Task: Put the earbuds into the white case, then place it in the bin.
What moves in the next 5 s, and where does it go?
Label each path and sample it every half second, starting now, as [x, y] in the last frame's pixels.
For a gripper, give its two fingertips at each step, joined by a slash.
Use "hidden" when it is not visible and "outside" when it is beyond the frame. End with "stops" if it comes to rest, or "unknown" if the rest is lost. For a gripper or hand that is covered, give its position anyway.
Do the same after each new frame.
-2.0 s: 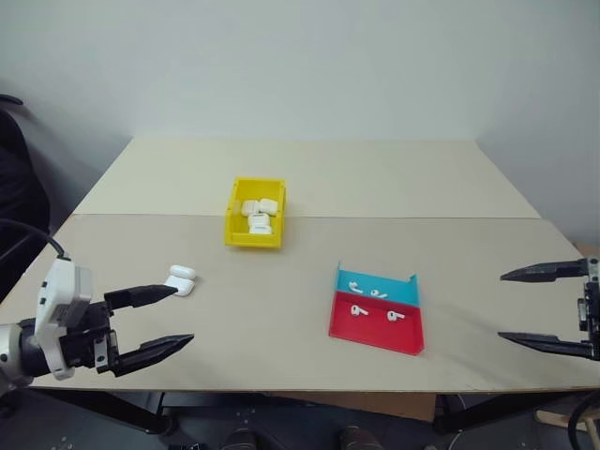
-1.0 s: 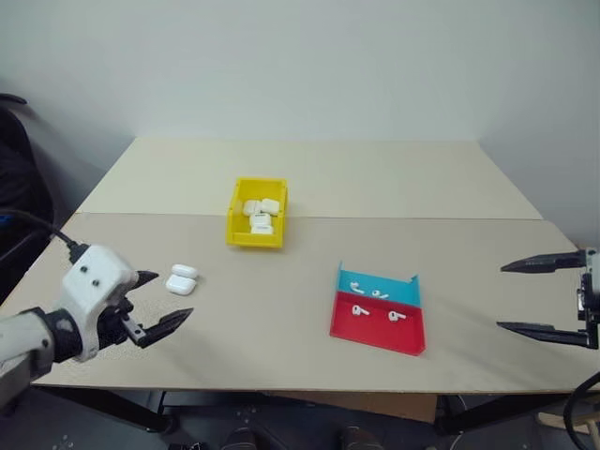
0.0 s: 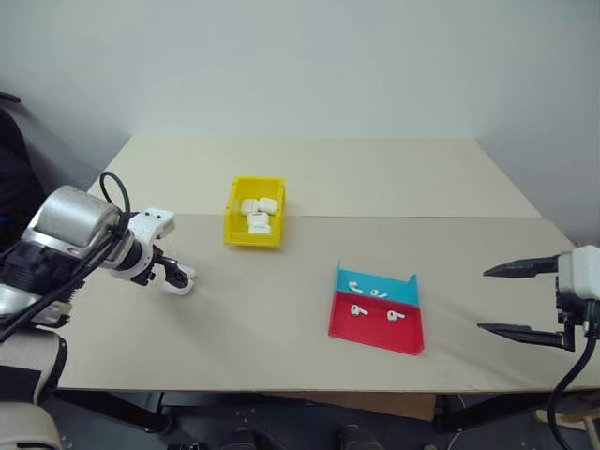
white earbud charging case: [181, 280] [181, 280] [181, 280] [179, 279] [240, 218] [275, 262] [271, 278] [268, 290] stops
left gripper: [166, 274]/[186, 284] [165, 280]/[190, 288] [165, 282]/[192, 290] [165, 282]/[188, 288] [231, 215]/[257, 234] [264, 251]/[292, 279] [261, 266]/[287, 297] [259, 277]/[283, 310] stops
right gripper: [483, 274]/[476, 324] [483, 277]/[476, 326] [484, 277]/[476, 326] [486, 276]/[477, 325] [470, 263]/[470, 319] [378, 281]/[382, 324] [365, 292]/[367, 323] [356, 300]/[356, 324] stops

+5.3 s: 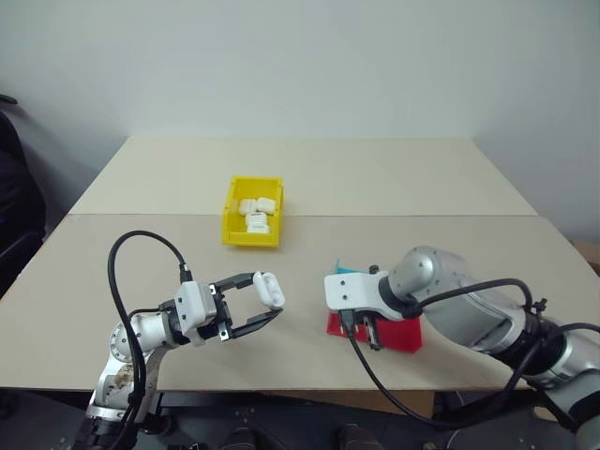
white earbud charging case: [269, 291] [269, 292] [270, 292] [270, 292] [270, 292] [270, 293] [270, 294] [270, 294] [285, 273] [313, 267] [327, 268]
white earbud: hidden hidden hidden hidden hidden [358, 310] [358, 310] [356, 309] [362, 269] [364, 212] [356, 211]
left gripper: [262, 278]/[283, 309] [262, 278]/[283, 310] [262, 279]/[283, 311] [263, 279]/[284, 311] [263, 279]/[284, 310] [263, 280]/[284, 311] [263, 281]/[283, 312] [263, 281]/[283, 312] [276, 260]/[302, 295] [302, 251]/[330, 296] [316, 249]/[343, 302]
right gripper: [354, 302]/[354, 323] [359, 302]/[358, 323] [366, 301]/[365, 323] [362, 300]/[361, 320] [359, 299]/[358, 316] [356, 300]/[355, 314] [355, 302]/[354, 315] [355, 305]/[354, 313] [360, 263]/[356, 275] [360, 204]/[355, 220] [349, 201]/[346, 221]

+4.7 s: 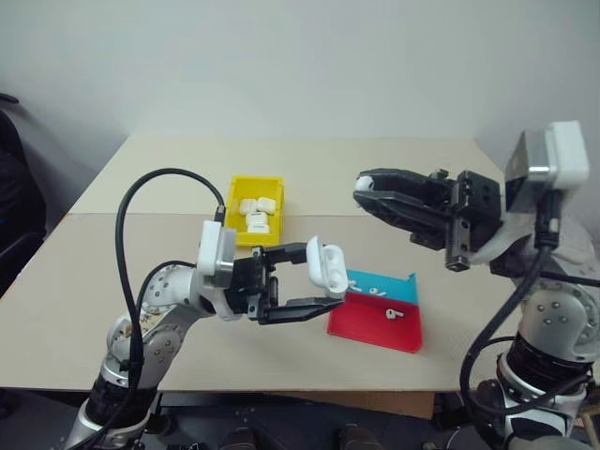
white earbud charging case: [327, 268] [327, 268] [327, 269] [327, 269] [326, 270] [305, 288] [278, 318] [282, 323] stops
white earbud: [365, 185] [350, 229] [343, 235] [336, 244] [333, 250] [310, 275] [281, 306] [285, 310] stops
left gripper: [317, 250]/[344, 301] [316, 248]/[343, 303] [317, 249]/[343, 304] [317, 250]/[343, 304] [316, 251]/[341, 304] [297, 270]/[318, 318] [271, 299]/[288, 344] [277, 305]/[292, 348] stops
right gripper: [359, 175]/[353, 194] [343, 218]/[340, 239] [335, 224]/[334, 245] [330, 231]/[328, 254] [327, 235]/[325, 261] [348, 226]/[343, 259] [368, 235]/[365, 257] [354, 266]/[355, 284] [352, 272]/[351, 287] [354, 277]/[353, 290] [354, 278]/[353, 290]

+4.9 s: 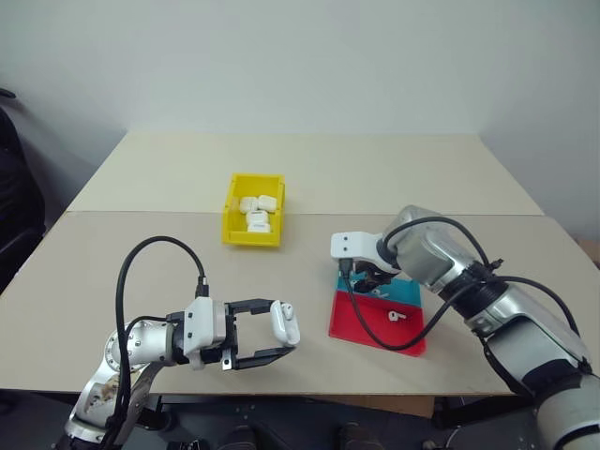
white earbud charging case: [285, 324] [285, 324] [284, 323] [283, 323] [283, 323] [290, 303] [308, 282] [328, 261] [337, 253] stops
white earbud: [288, 312] [288, 312] [286, 311] [286, 310] [286, 310] [292, 291] [311, 270] [333, 249] [342, 241] stops
white earbud: hidden [354, 287] hidden hidden hidden [361, 227] [362, 234] [363, 243] [355, 247] [346, 250] [343, 258]
left gripper: [280, 306]/[296, 349] [280, 306]/[295, 349] [279, 304]/[294, 347] [278, 304]/[293, 346] [278, 304]/[293, 346] [283, 287]/[303, 328] [300, 265]/[322, 309] [320, 245]/[342, 292] [328, 236]/[351, 285] stops
right gripper: [354, 278]/[353, 290] [353, 279]/[352, 291] [351, 279]/[350, 291] [351, 280]/[351, 291] [352, 281]/[352, 290] [360, 234]/[356, 244] [363, 228]/[358, 240] [363, 235]/[358, 249] [356, 238]/[350, 252] [347, 239]/[339, 254] [349, 246]/[343, 265]

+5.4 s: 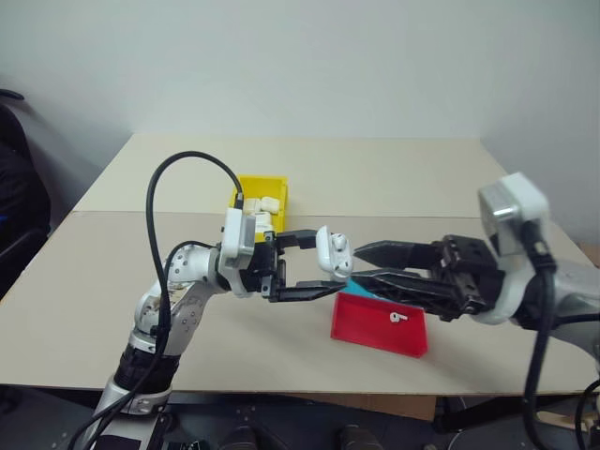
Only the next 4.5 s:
white earbud charging case: [335, 253] [334, 255] [334, 256] [333, 248] [325, 226] [279, 202] [254, 210] [254, 223] stops
left gripper: [326, 237]/[348, 284] [325, 239]/[346, 285] [326, 240]/[346, 285] [324, 232]/[344, 275] [316, 211]/[337, 249] [268, 191]/[290, 203] [240, 187]/[271, 187] [238, 201]/[269, 220] [209, 236]/[232, 274] [171, 273]/[191, 313]
right gripper: [353, 252]/[350, 276] [344, 206]/[343, 219] [309, 217]/[309, 222] [316, 223]/[316, 228] [356, 186]/[357, 191] [372, 195]/[373, 199] [371, 218]/[373, 221] [403, 241]/[404, 245] [455, 267]/[455, 270] [486, 278]/[486, 280]

